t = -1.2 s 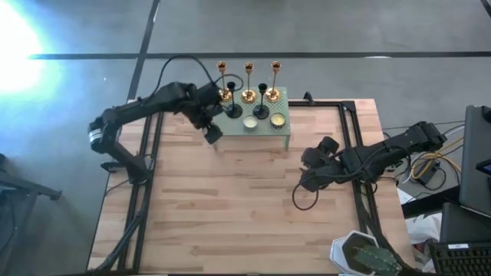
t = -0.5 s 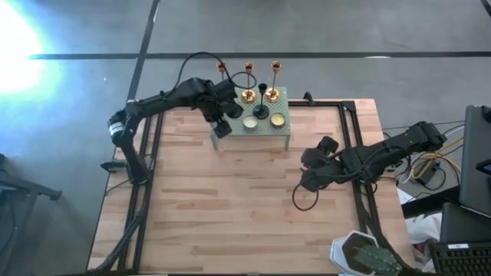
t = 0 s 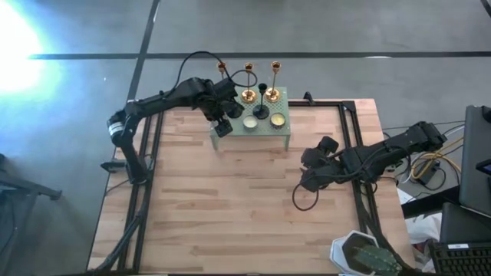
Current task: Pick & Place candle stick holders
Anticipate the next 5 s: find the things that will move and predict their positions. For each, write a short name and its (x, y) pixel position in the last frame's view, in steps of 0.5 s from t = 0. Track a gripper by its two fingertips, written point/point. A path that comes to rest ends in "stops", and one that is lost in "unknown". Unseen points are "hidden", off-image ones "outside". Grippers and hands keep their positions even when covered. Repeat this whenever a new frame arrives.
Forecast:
robot's left gripper: (219, 115)/(226, 127) (218, 118)/(224, 130) (219, 118)/(225, 130) (220, 119)/(226, 131) (219, 118)/(225, 131) (205, 114)/(213, 127) (197, 107)/(205, 124) (196, 138)/(200, 151) (201, 153)/(201, 155) (201, 164)/(201, 164) (195, 163)/(195, 163)
robot's right gripper: (301, 168)/(310, 151) (301, 168)/(310, 151) (301, 168)/(310, 151) (301, 168)/(310, 151) (301, 169)/(310, 152) (301, 169)/(310, 152) (297, 170)/(305, 152) (310, 170)/(312, 165) (312, 166)/(312, 166) (309, 169)/(309, 169) (317, 165)/(317, 165)

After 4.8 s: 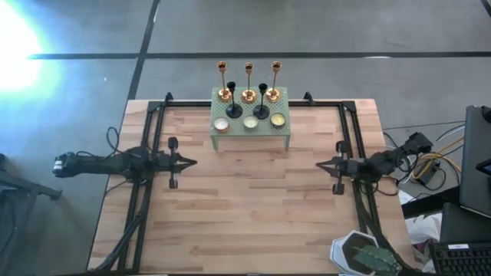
robot's right gripper: (314, 166)/(314, 166) (320, 171)/(320, 171) (310, 167)/(310, 167) (307, 155)/(307, 155) (304, 157)/(304, 157) (304, 157)/(304, 157) (310, 155)/(310, 155) stops

